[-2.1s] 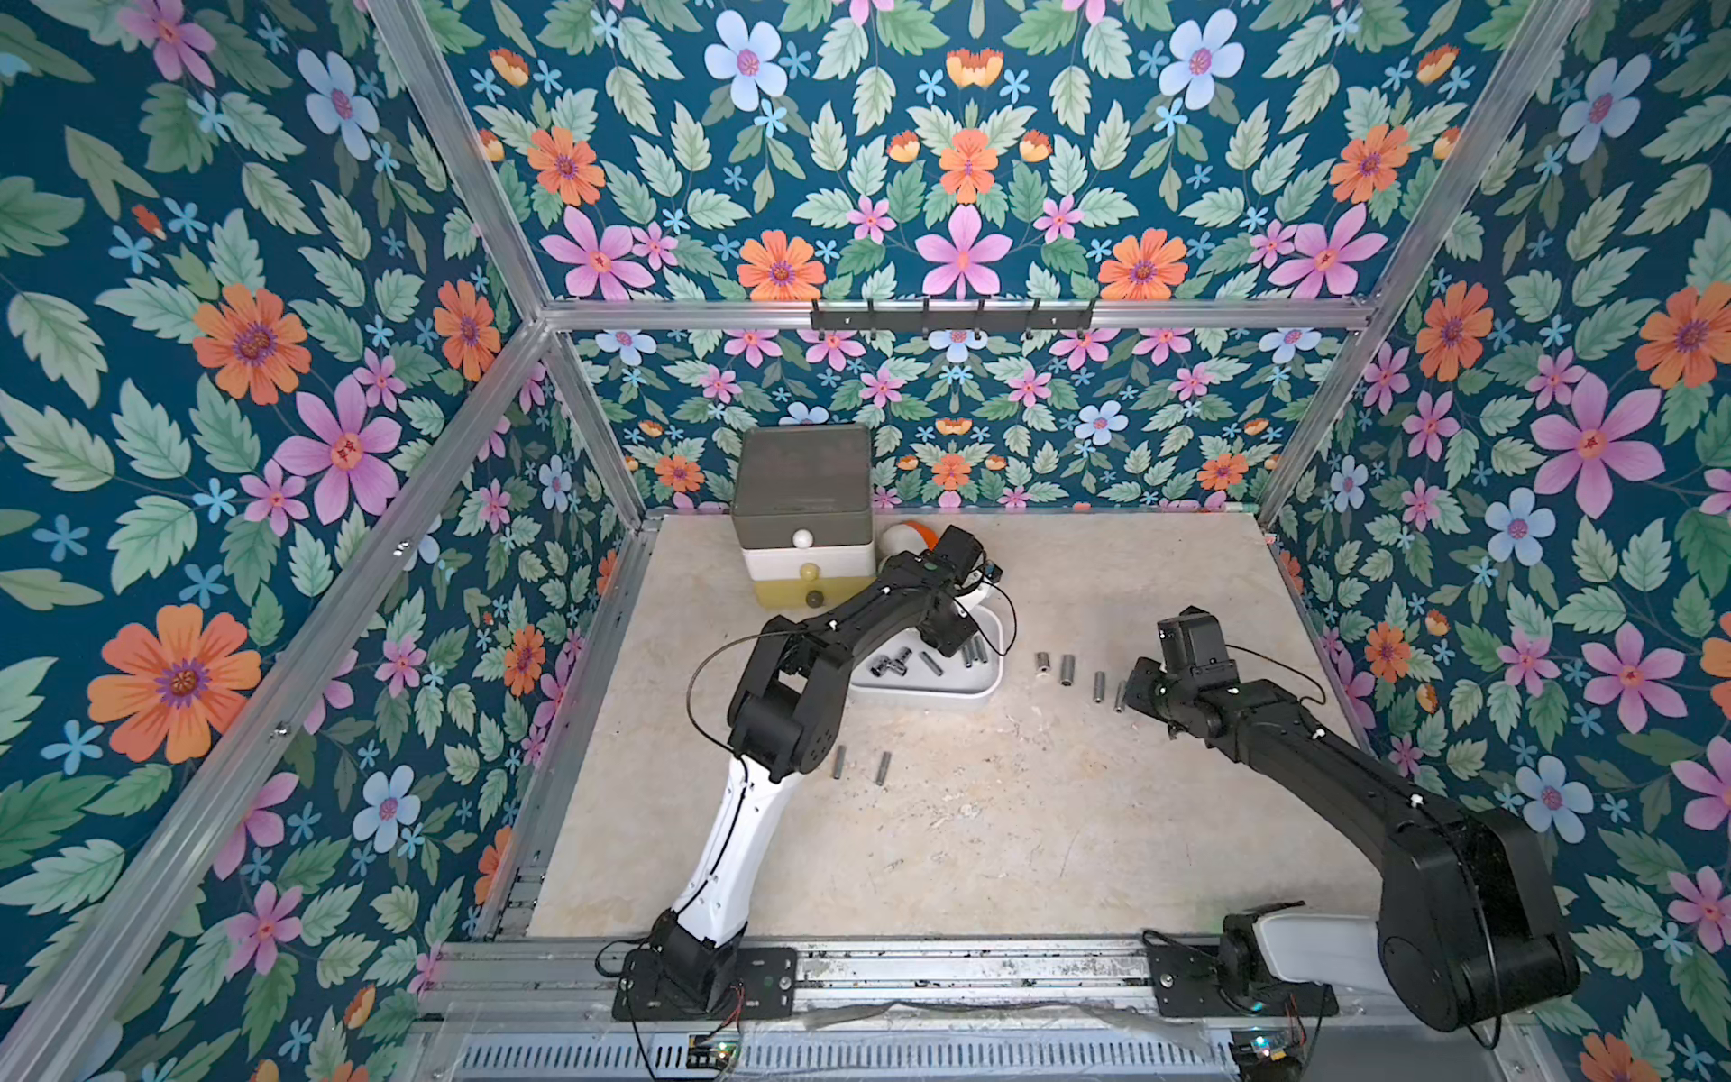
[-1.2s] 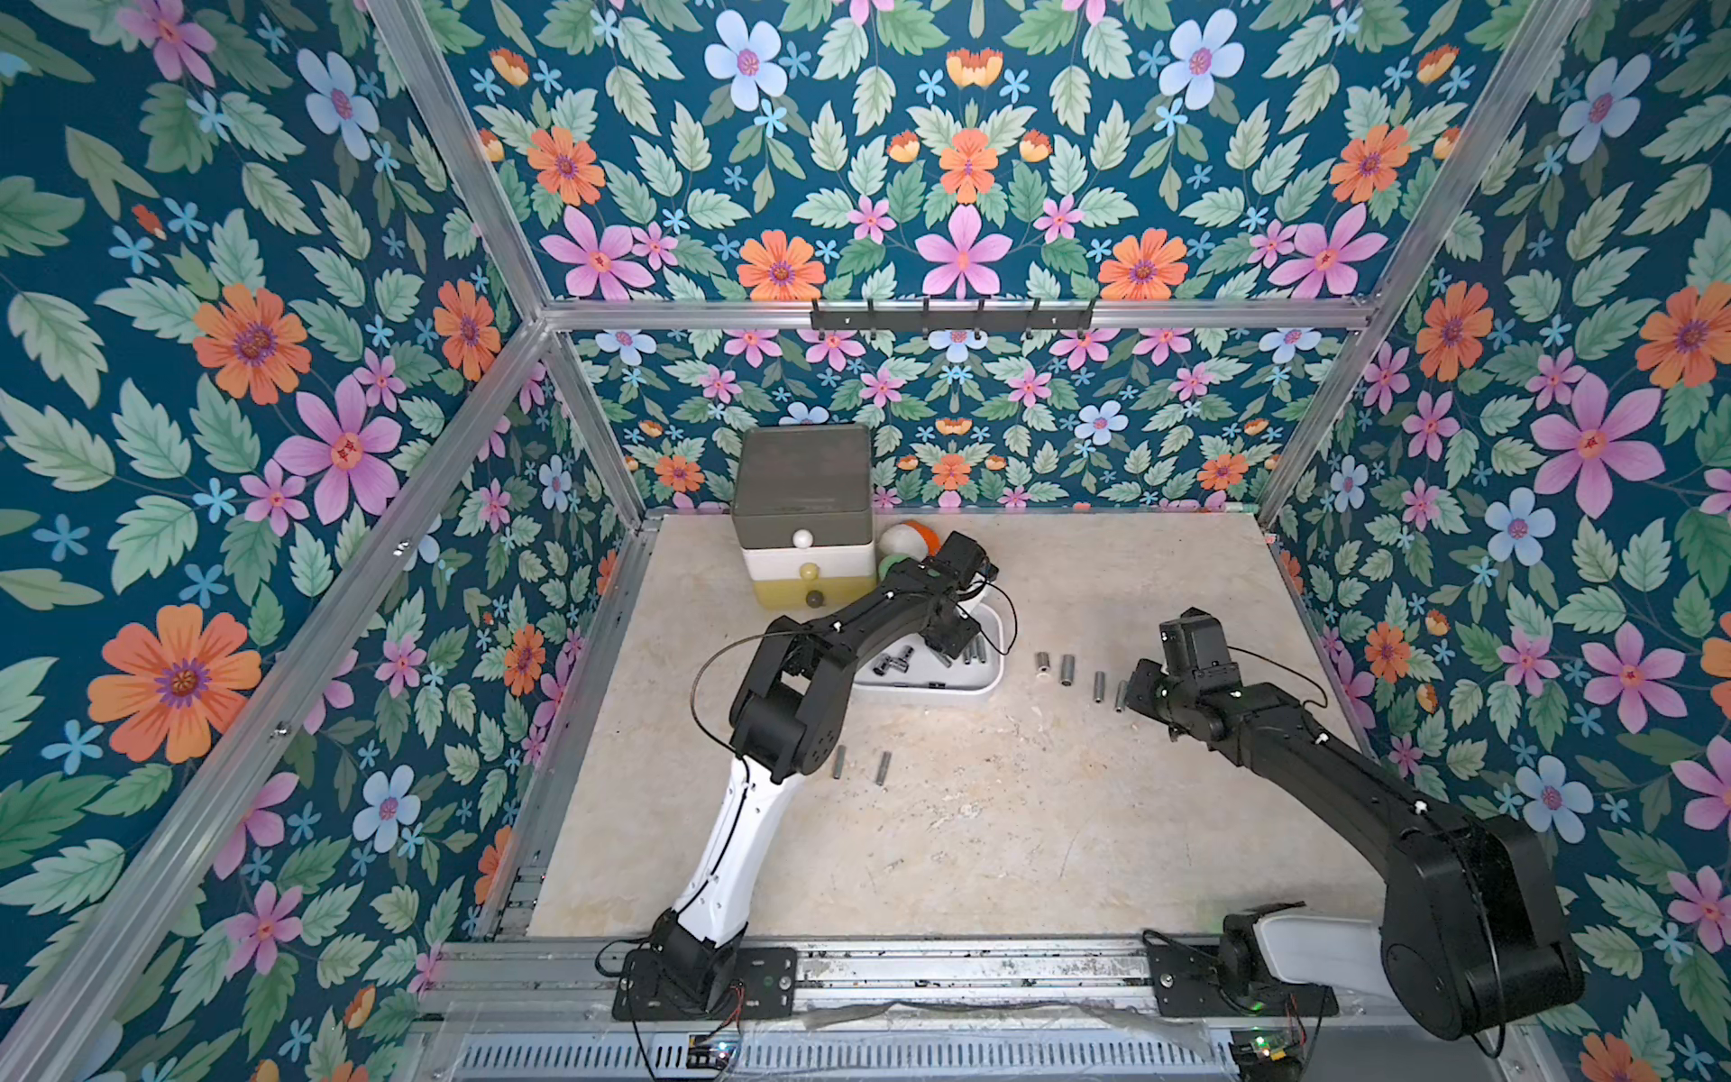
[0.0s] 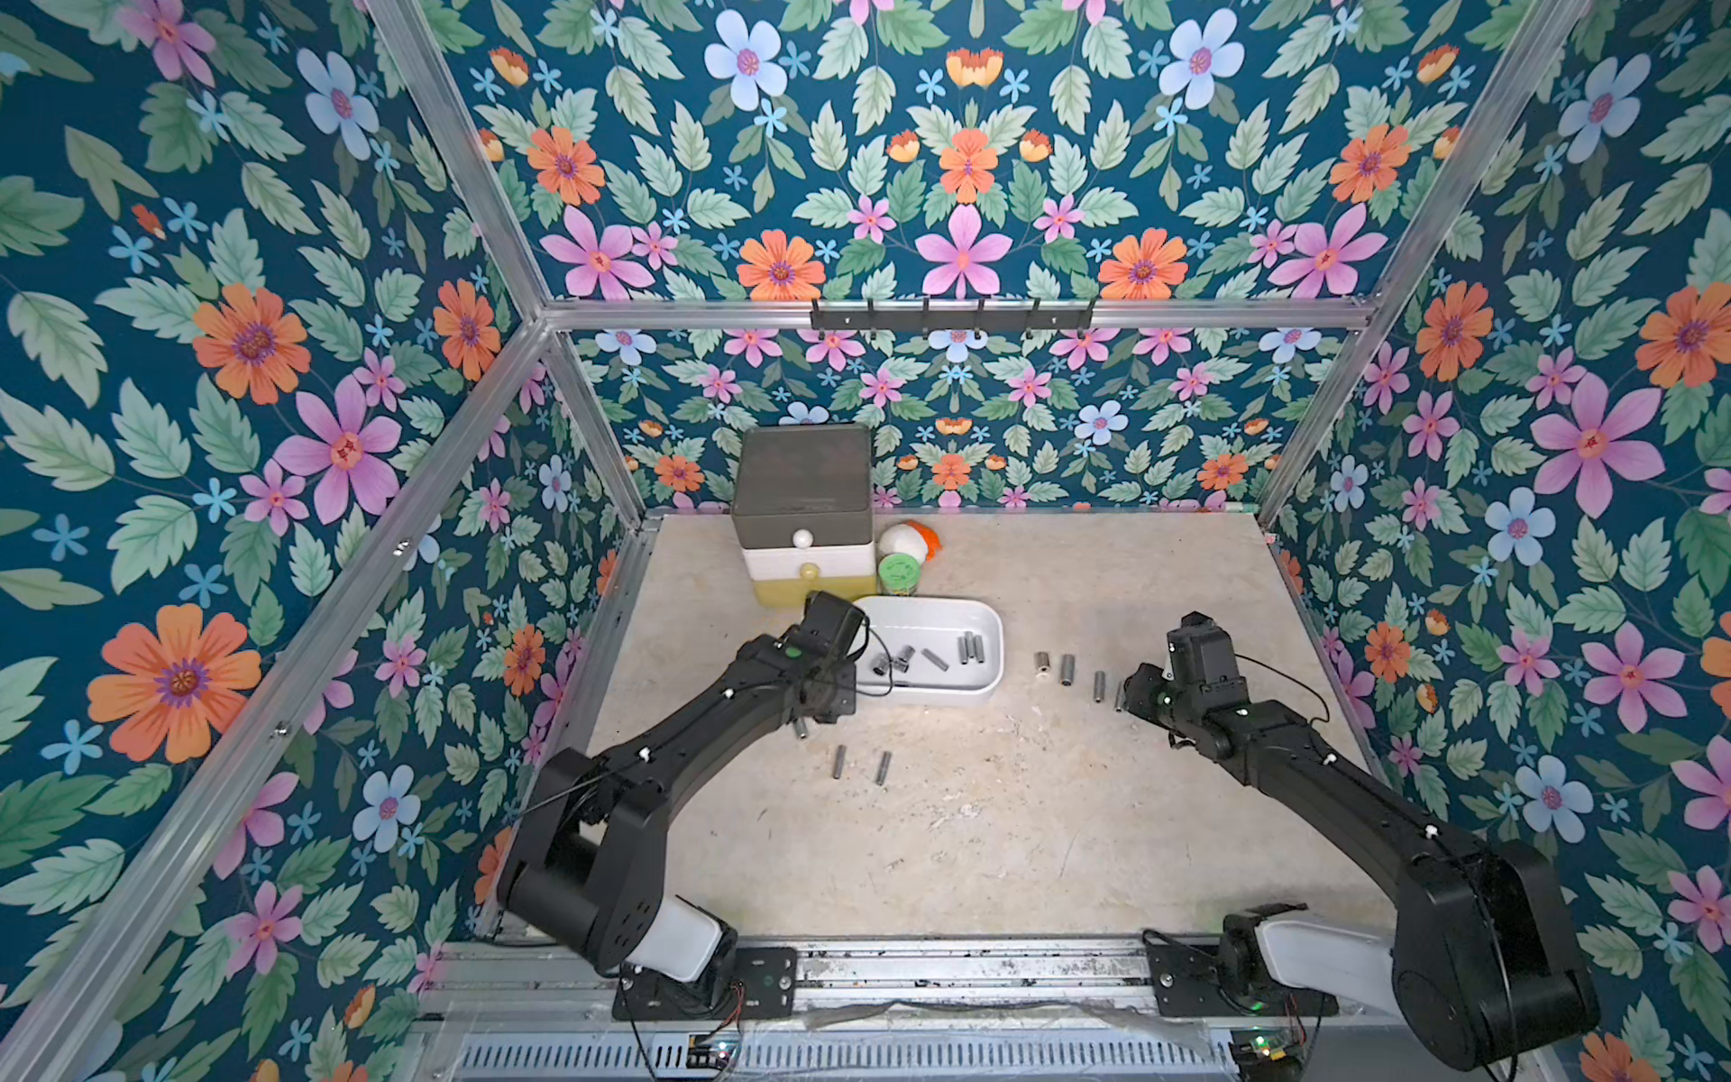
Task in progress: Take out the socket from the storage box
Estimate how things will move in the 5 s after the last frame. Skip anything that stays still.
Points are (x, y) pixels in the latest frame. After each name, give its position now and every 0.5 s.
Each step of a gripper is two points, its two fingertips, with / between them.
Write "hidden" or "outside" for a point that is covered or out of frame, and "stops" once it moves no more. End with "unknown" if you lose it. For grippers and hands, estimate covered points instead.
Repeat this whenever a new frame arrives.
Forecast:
grey metal socket: (933, 657) (939, 655) (944, 649) (944, 649) (944, 649) (944, 649) hidden hidden hidden (906, 747) (898, 776)
robot's left gripper: (819, 694)/(832, 694) (771, 738)/(784, 734) (769, 744)/(784, 739) (763, 741)/(789, 732) (753, 691)/(784, 680) (746, 697)/(779, 690) stops
robot's right gripper: (1124, 684)/(1143, 692) (1125, 684)/(1143, 692) (1124, 685)/(1143, 693) (1124, 685)/(1143, 693) (1095, 647)/(1114, 653) (940, 630)/(957, 628) (933, 647)/(948, 644) (940, 647)/(946, 646) (922, 622)/(928, 623) (913, 701)/(918, 703) (893, 768)/(899, 769)

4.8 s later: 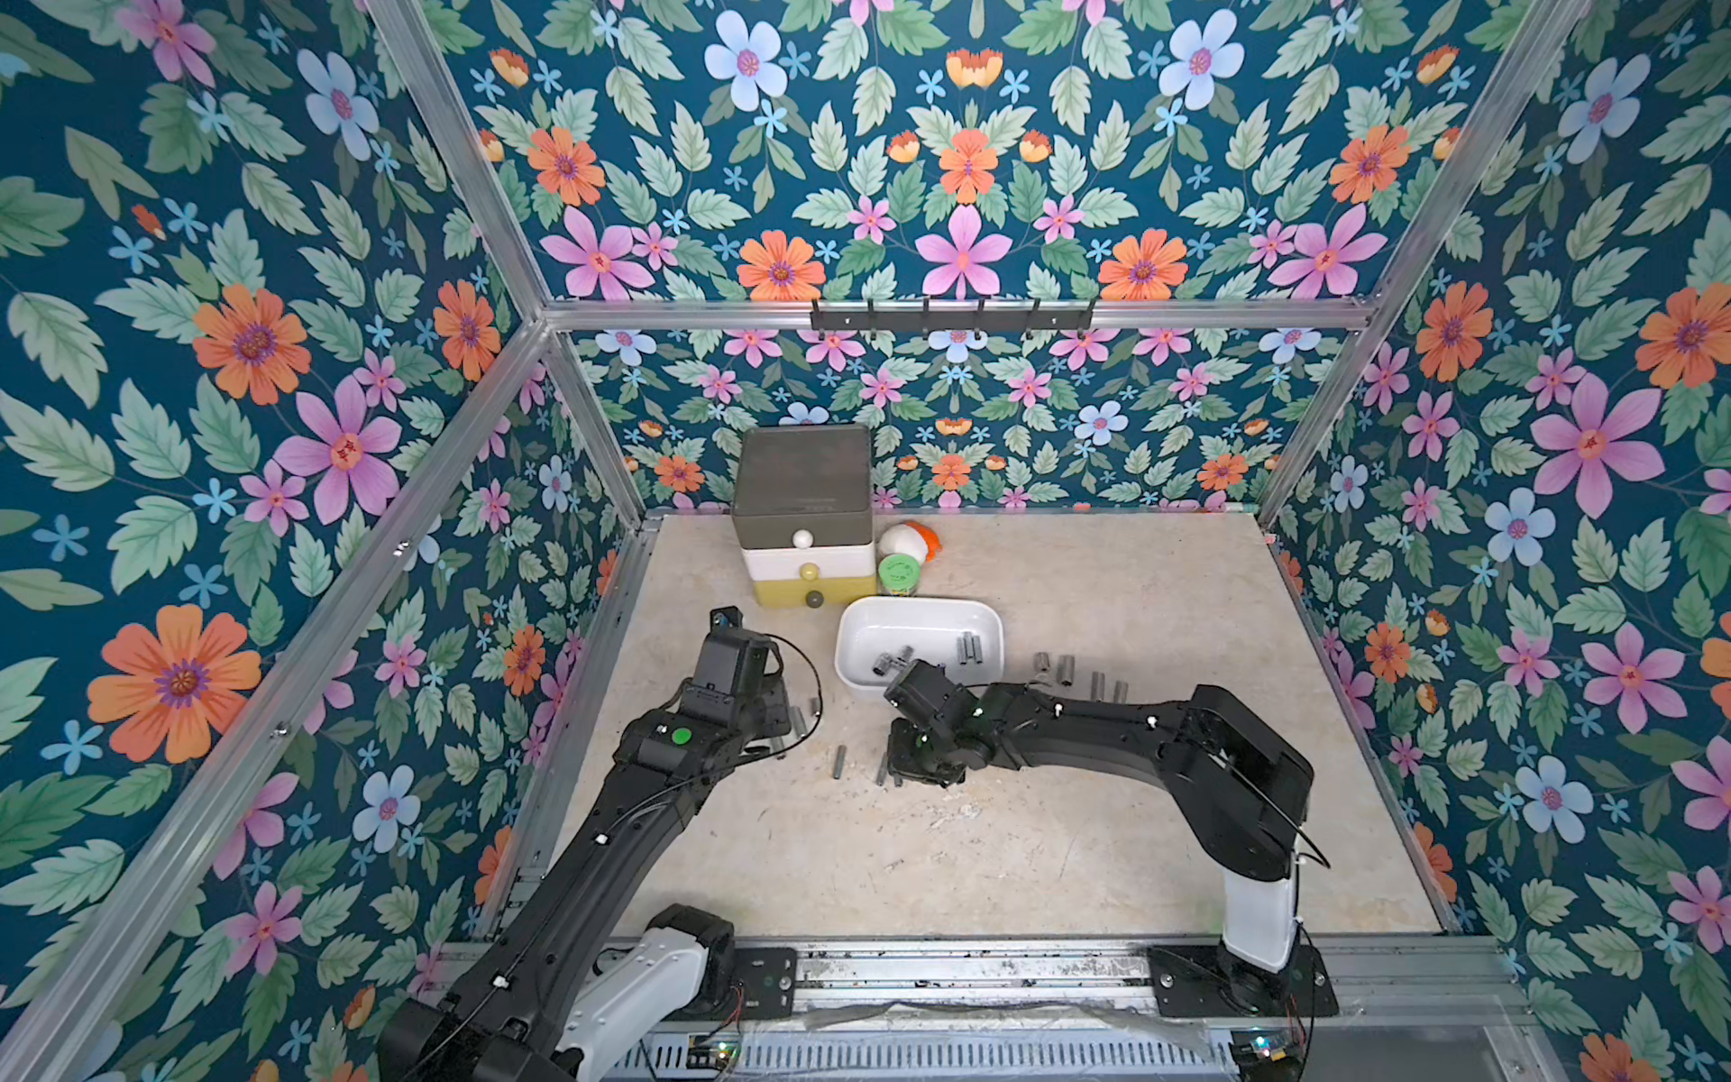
robot's left gripper: (743, 697)/(777, 692) (743, 698)/(777, 693) (743, 699)/(777, 693) (745, 699)/(778, 694) (821, 660)/(852, 657) (940, 624)/(964, 624) (945, 638)/(964, 638) (948, 643)/(966, 643) (948, 647)/(957, 648) (952, 619)/(958, 619) (928, 655)/(935, 654)
robot's right gripper: (894, 763)/(901, 765) (893, 762)/(900, 764) (889, 760)/(901, 764) (896, 759)/(912, 763) (989, 706)/(1006, 711) (1108, 714)/(1126, 723) stops

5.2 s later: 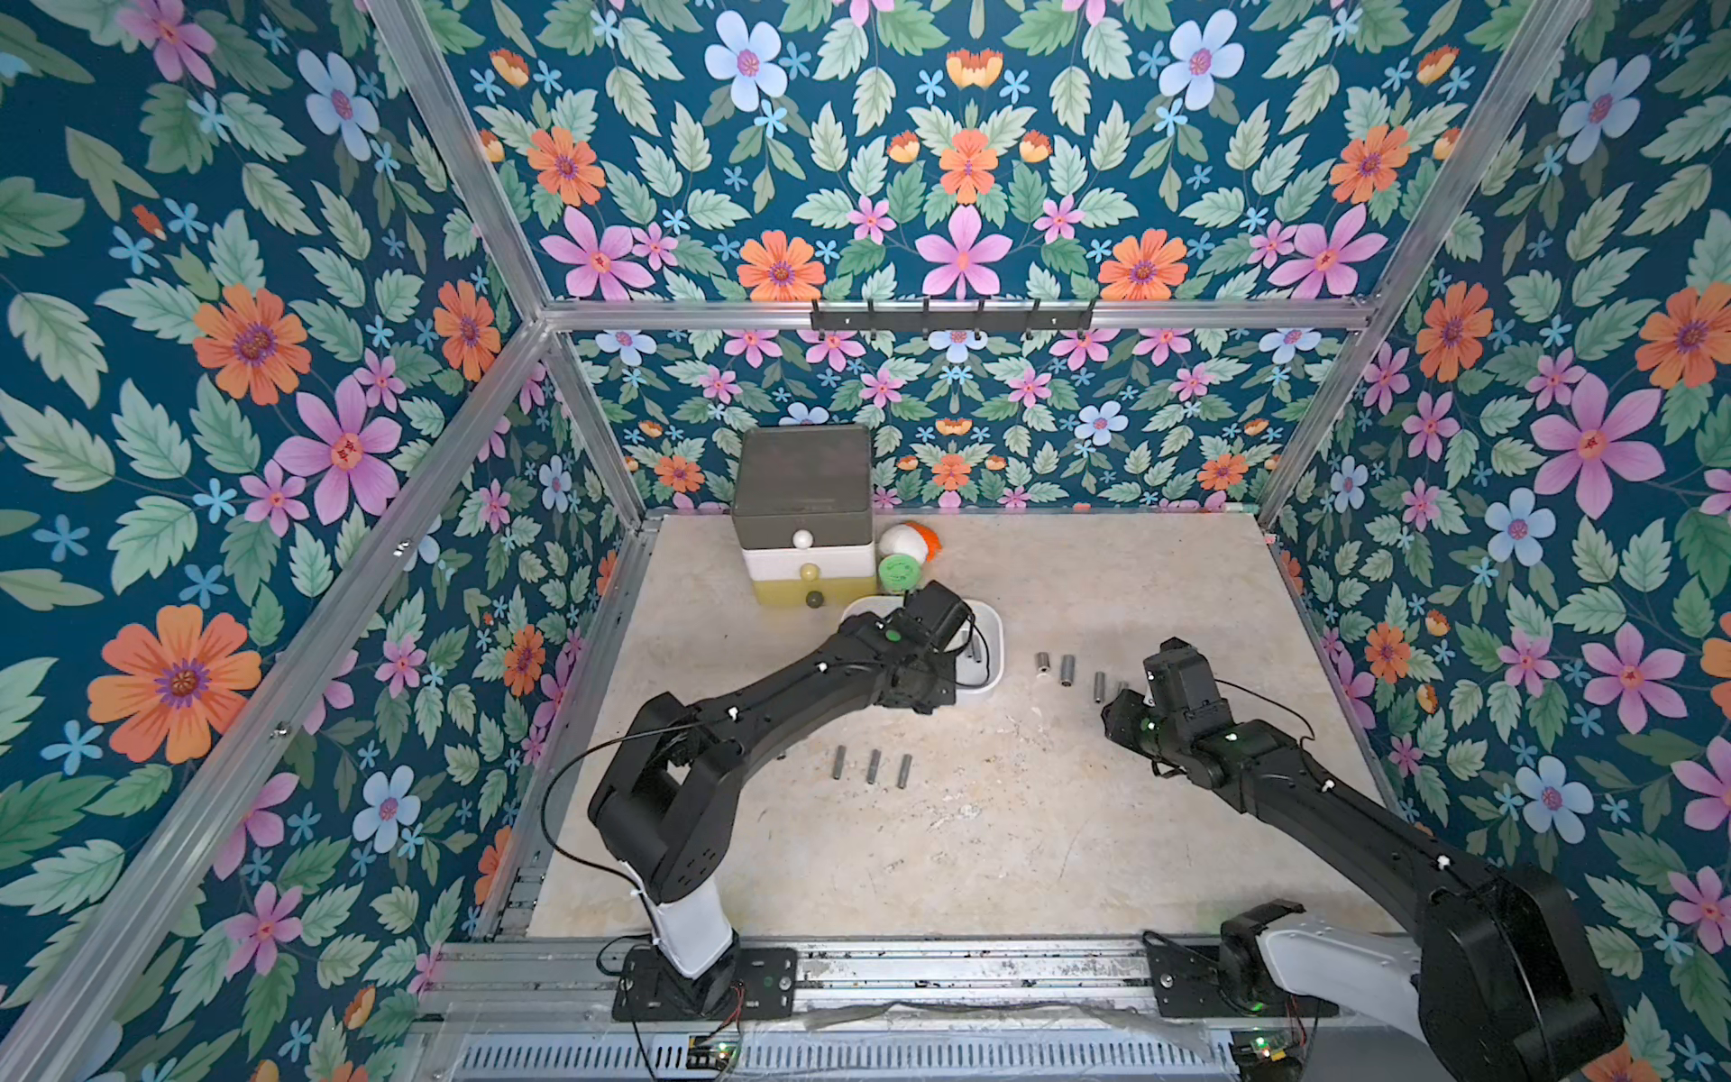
robot's left gripper: (925, 690)/(933, 690) (933, 757)/(940, 758) (933, 764)/(942, 765) (930, 751)/(954, 752) (828, 703)/(859, 698) (751, 698)/(785, 691) (747, 710)/(781, 705) stops
robot's right gripper: (1101, 713)/(1119, 721) (1100, 713)/(1119, 722) (1101, 719)/(1119, 727) (1100, 717)/(1118, 725) (1034, 660)/(1052, 665) (965, 627)/(977, 629) (962, 638)/(972, 640) (962, 641)/(971, 642) (950, 621)/(956, 622) (964, 648)/(971, 649) (1003, 754)/(1010, 755)

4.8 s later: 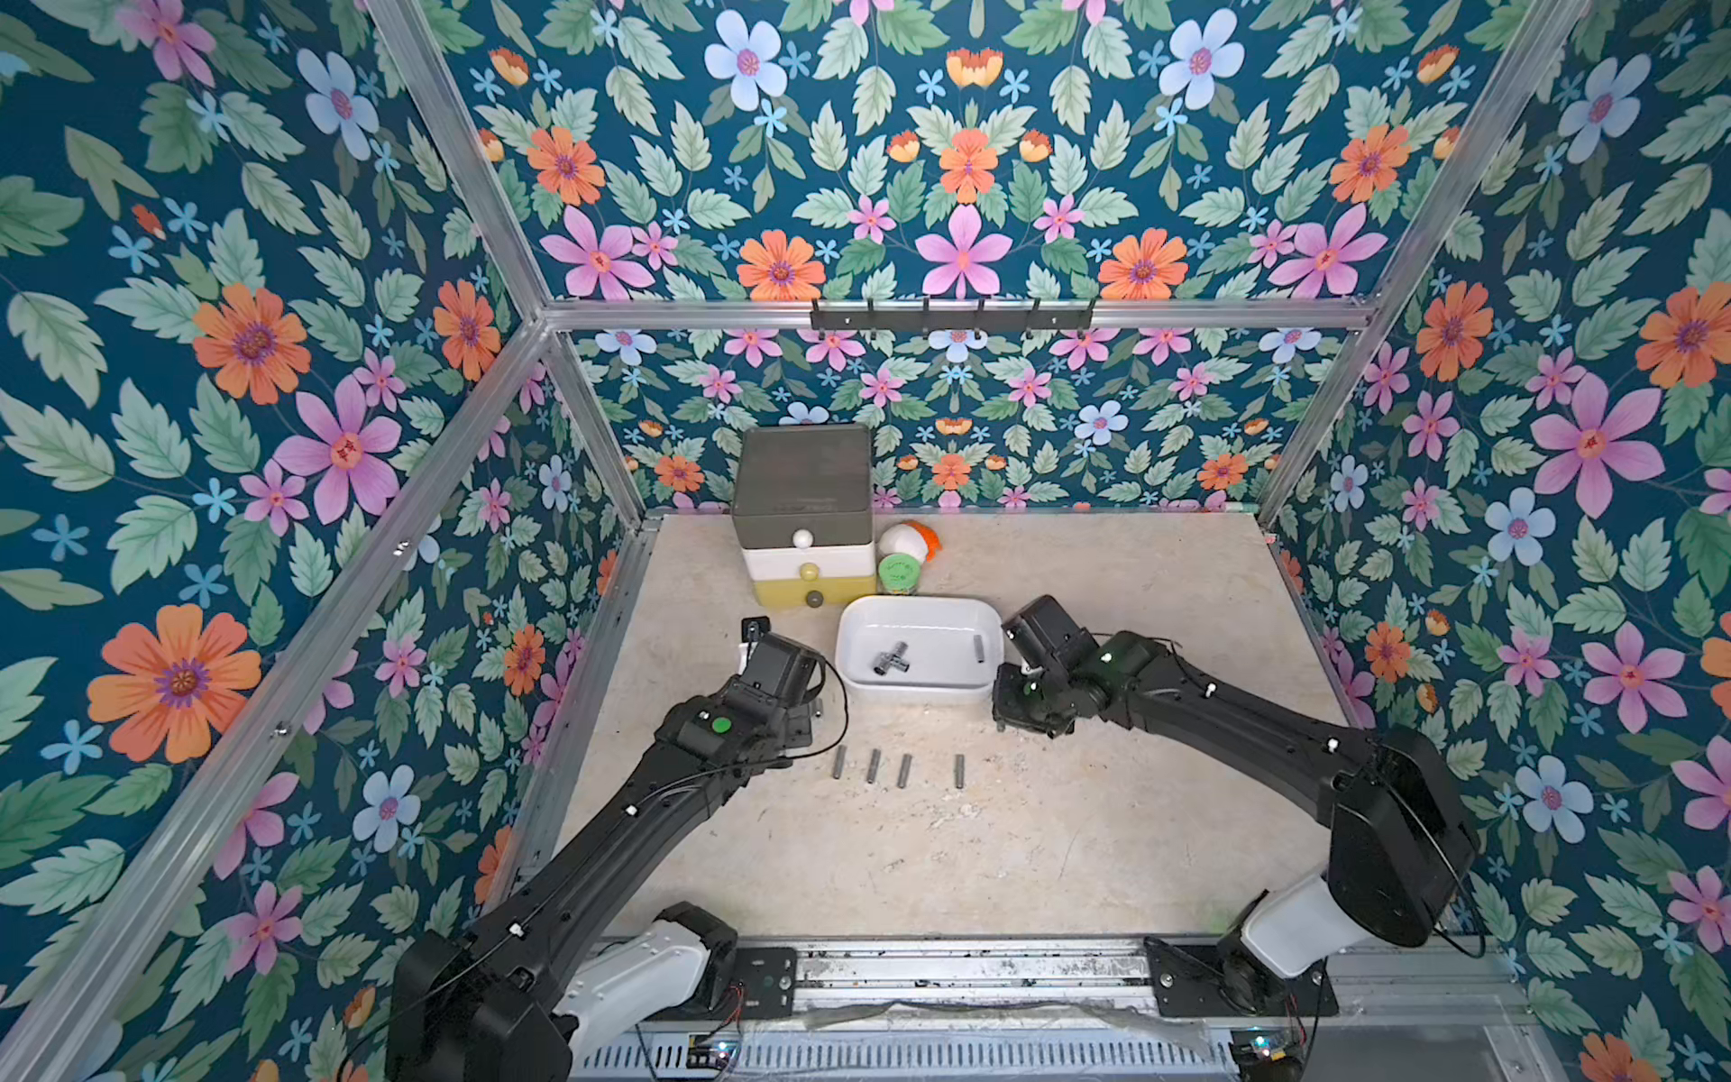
robot's left gripper: (756, 712)/(790, 708) (756, 712)/(790, 708) (756, 713)/(791, 709) (758, 713)/(791, 710) (758, 713)/(791, 709) (758, 712)/(791, 709) (813, 660)/(844, 657) (943, 620)/(969, 621) (961, 634)/(986, 635) (959, 644)/(977, 645) (964, 630)/(970, 630)
robot's right gripper: (995, 711)/(1002, 713) (975, 776)/(981, 777) (970, 769)/(976, 771) (965, 768)/(978, 771) (967, 764)/(981, 767) (966, 753)/(983, 756) (1020, 713)/(1039, 719) (1107, 716)/(1126, 724) stops

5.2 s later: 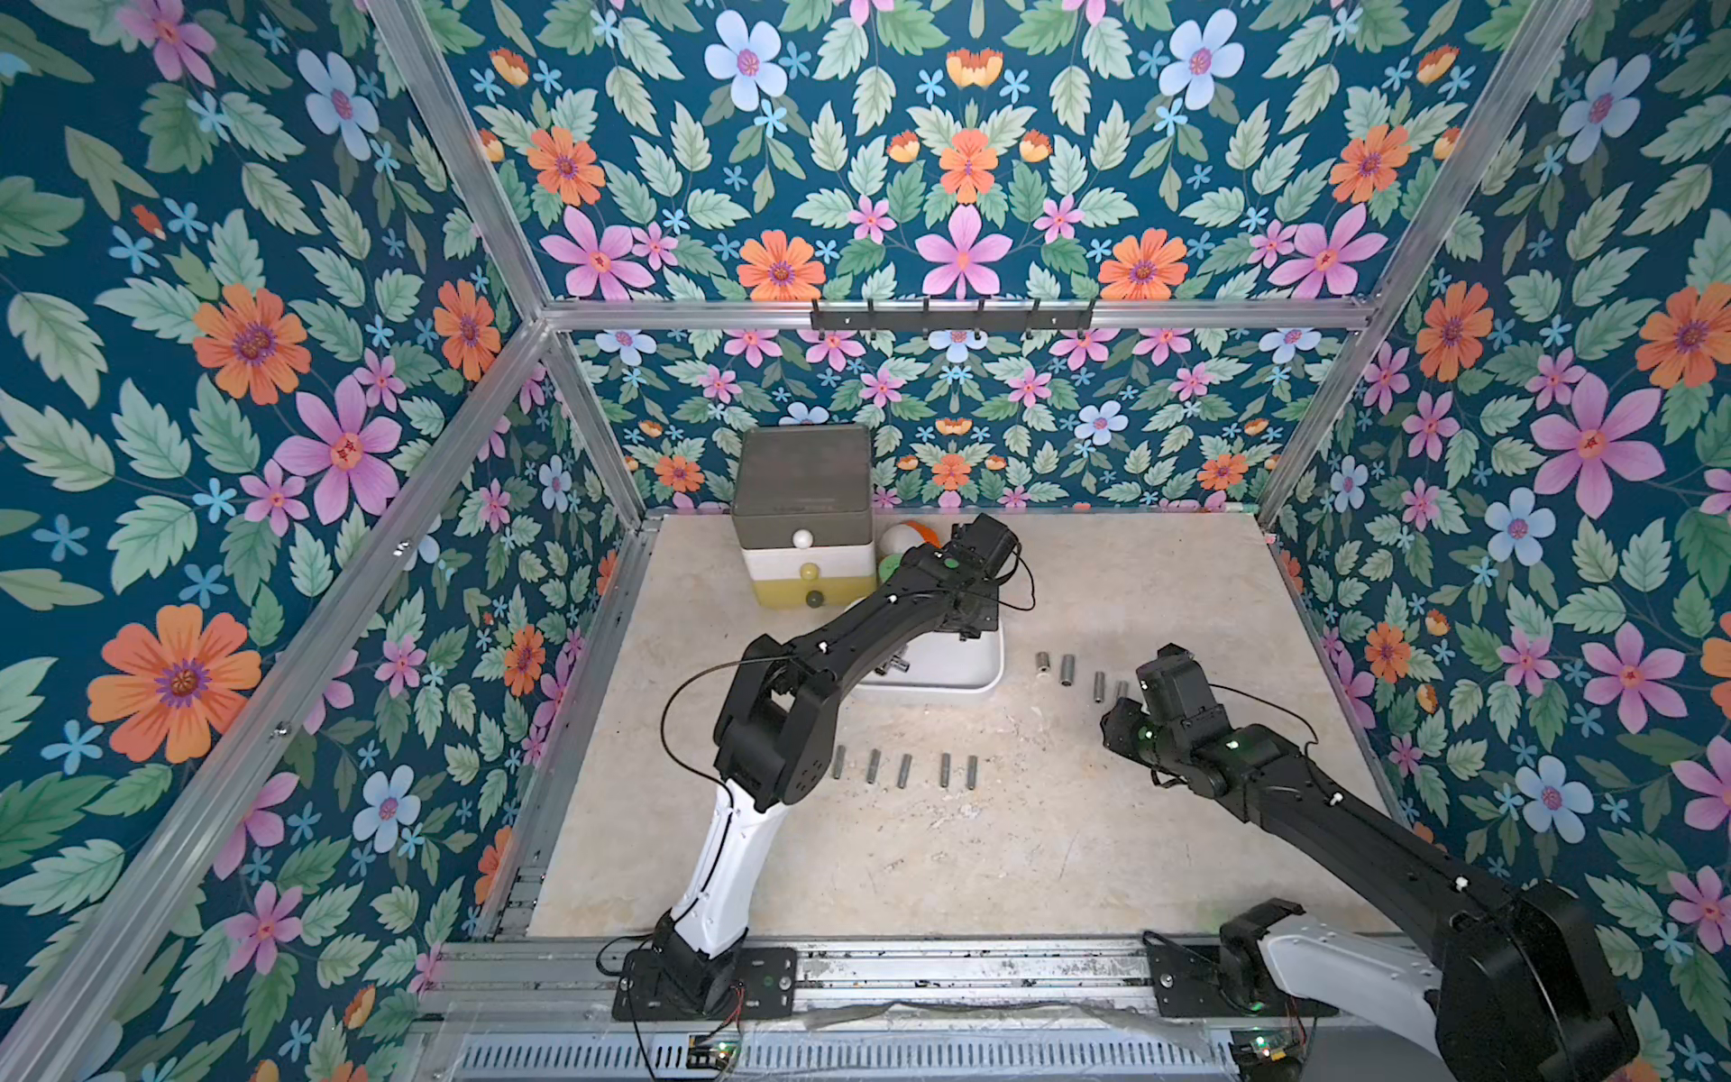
robot's left gripper: (962, 616)/(969, 616) (939, 667)/(946, 667) (918, 773)/(926, 773) (931, 759)/(938, 759) (919, 764)/(927, 764) (916, 763)/(932, 764) (917, 749)/(939, 750) (851, 713)/(877, 711) (761, 715)/(790, 708) stops
robot's right gripper: (1100, 723)/(1120, 731) (1097, 718)/(1116, 726) (1094, 717)/(1113, 725) (1094, 723)/(1113, 731) (1092, 724)/(1111, 732) (1092, 727)/(1111, 735) (1091, 728)/(1111, 736) (1056, 676)/(1075, 683) (986, 627)/(1007, 632) (940, 623)/(959, 625) (926, 620)/(946, 621)

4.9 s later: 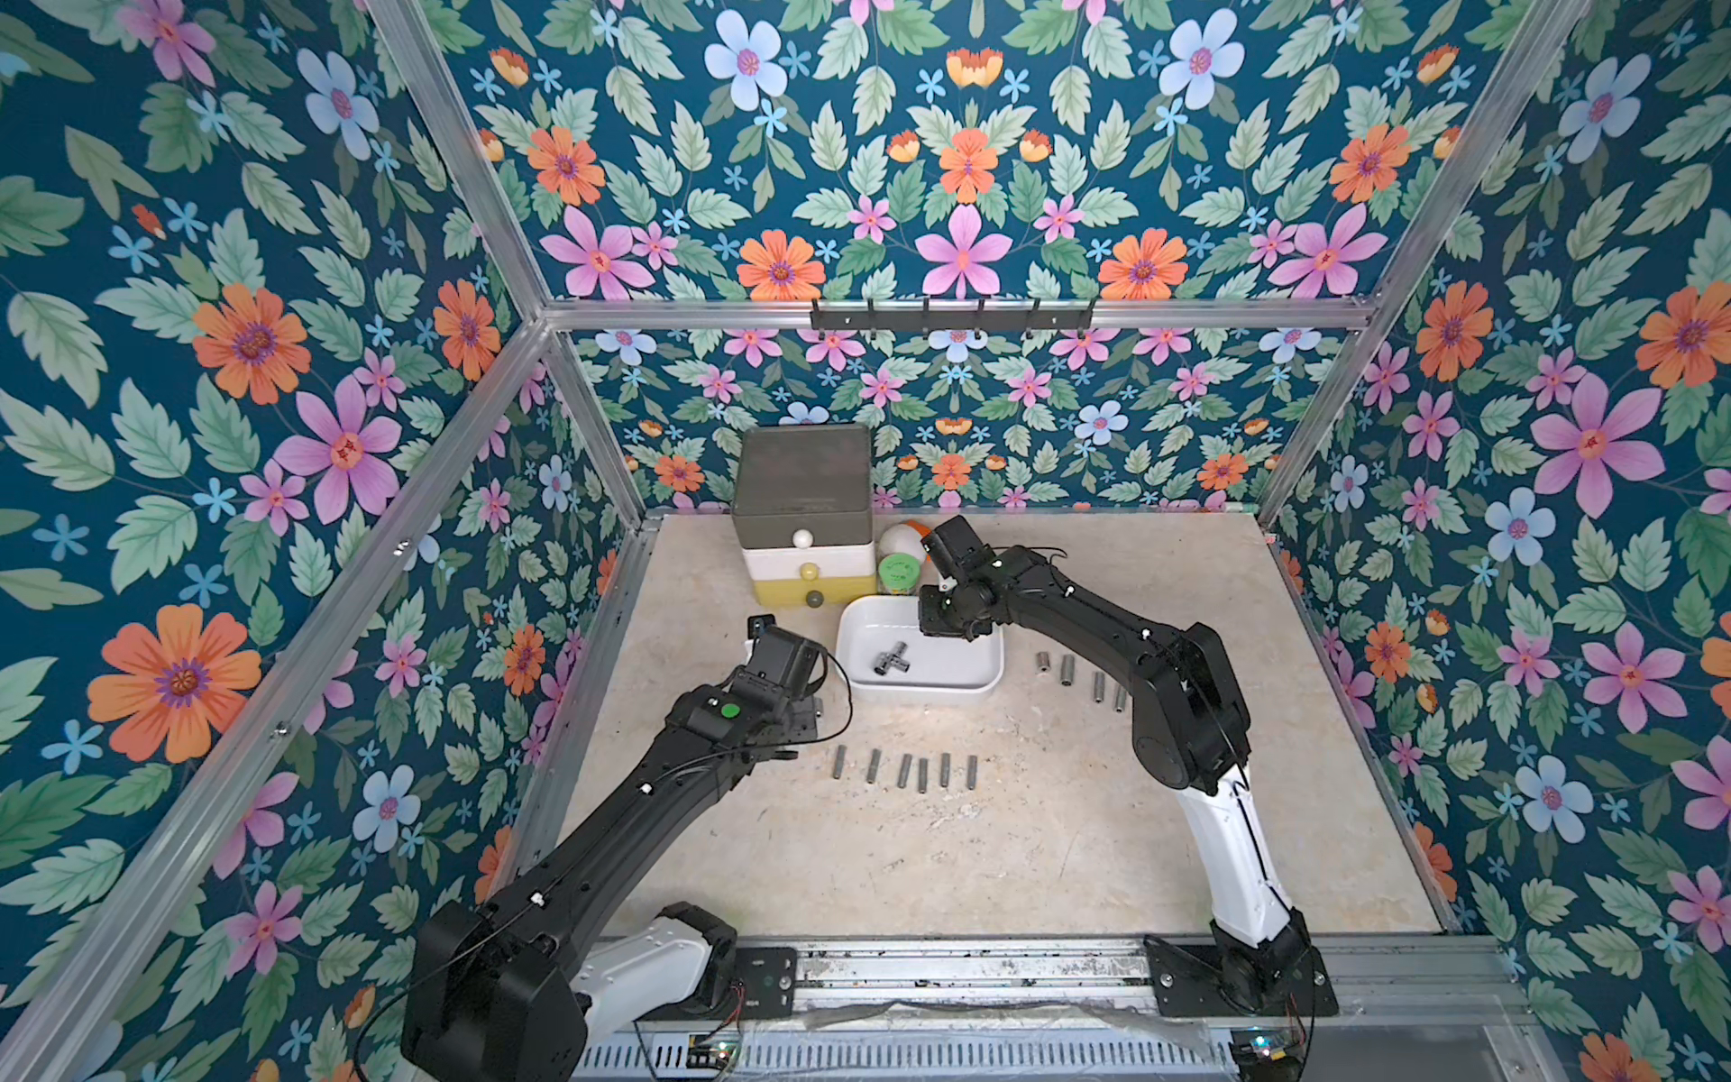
small metal socket: (901, 665) (901, 665) (901, 665) (901, 665) (902, 665) (910, 659) (928, 649) stops
robot's right gripper: (925, 622)/(944, 623) (922, 607)/(942, 608) (942, 604)/(968, 603) (985, 638)/(1012, 638) (998, 653)/(1004, 654) (1000, 650)/(1003, 651) (1004, 666)/(1007, 666) (1009, 661)/(1012, 662) stops

